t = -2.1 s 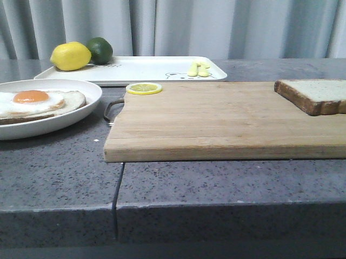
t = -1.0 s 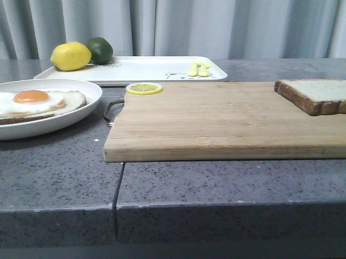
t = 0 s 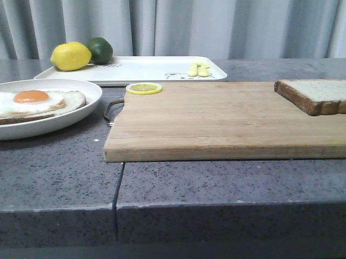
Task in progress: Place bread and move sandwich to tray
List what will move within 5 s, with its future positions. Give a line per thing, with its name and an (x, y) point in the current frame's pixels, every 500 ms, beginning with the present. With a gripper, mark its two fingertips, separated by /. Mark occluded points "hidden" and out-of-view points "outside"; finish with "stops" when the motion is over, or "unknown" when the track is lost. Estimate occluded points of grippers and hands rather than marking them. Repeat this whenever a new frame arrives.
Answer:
plain white bread slice: (321, 96) (321, 96) (282, 61) (217, 3) (103, 8) (34, 37) (30, 66) (30, 85) (34, 89) (34, 92) (34, 93)
robot's right gripper: outside outside outside outside outside (67, 13)/(75, 24) (50, 49)/(57, 58) (58, 71)/(66, 80) (55, 58)/(85, 91) outside outside

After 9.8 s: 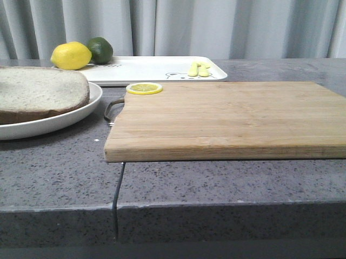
plain white bread slice: (36, 94) (36, 94) (36, 94) (36, 94) (36, 94) (36, 94) (36, 94) (39, 94) (37, 90) (41, 53) (81, 17)
round white plate: (34, 109) (34, 109) (34, 109) (34, 109) (34, 109) (34, 109) (34, 109) (36, 109) (33, 105) (35, 69) (75, 31)
robot's left gripper: outside outside outside outside outside outside outside outside outside outside (8, 31)/(9, 30)

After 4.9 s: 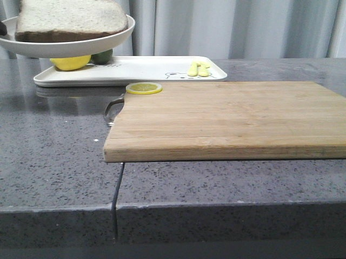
plain white bread slice: (71, 19) (122, 10) (131, 27) (141, 45) (144, 51) (145, 54) stops
round white plate: (65, 34) (114, 20) (124, 38) (134, 55) (137, 62) (138, 65) stops
robot's left gripper: outside (69, 20)/(70, 19) (90, 50)/(91, 49) (100, 60)/(101, 59) (101, 69)/(101, 69) (101, 69)/(102, 69) (101, 71)/(105, 67) (102, 63)/(107, 58) (97, 65)/(102, 60) outside outside

